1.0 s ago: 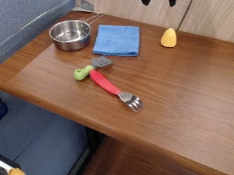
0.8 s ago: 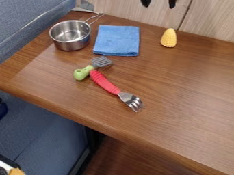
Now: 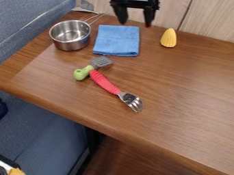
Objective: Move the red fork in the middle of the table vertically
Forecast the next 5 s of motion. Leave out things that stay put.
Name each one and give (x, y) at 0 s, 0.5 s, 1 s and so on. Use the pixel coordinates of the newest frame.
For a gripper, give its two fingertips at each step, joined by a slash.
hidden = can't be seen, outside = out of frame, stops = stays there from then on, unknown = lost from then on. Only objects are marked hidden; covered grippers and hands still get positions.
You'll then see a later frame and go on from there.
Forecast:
red-handled fork: (116, 91) (116, 91) (116, 91) (116, 91) (116, 91) (116, 91) (116, 92) (116, 92) (120, 80) (129, 69) (138, 69)
black robot gripper: (123, 24)/(148, 27) (103, 39)/(129, 44) (97, 64)/(130, 63) (104, 74)/(131, 66) (102, 87)/(126, 76) (101, 93)/(120, 82) (103, 93)/(116, 85) (103, 91)/(114, 86) (105, 77)/(118, 73) (119, 65)/(132, 63) (134, 65)/(146, 65)

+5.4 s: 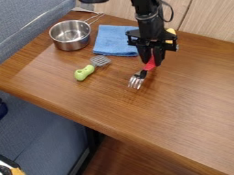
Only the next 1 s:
red-handled fork: (146, 69) (148, 73) (150, 77)
black robot gripper: (146, 64)/(158, 66) (145, 67)/(161, 70) (144, 70)/(165, 75)

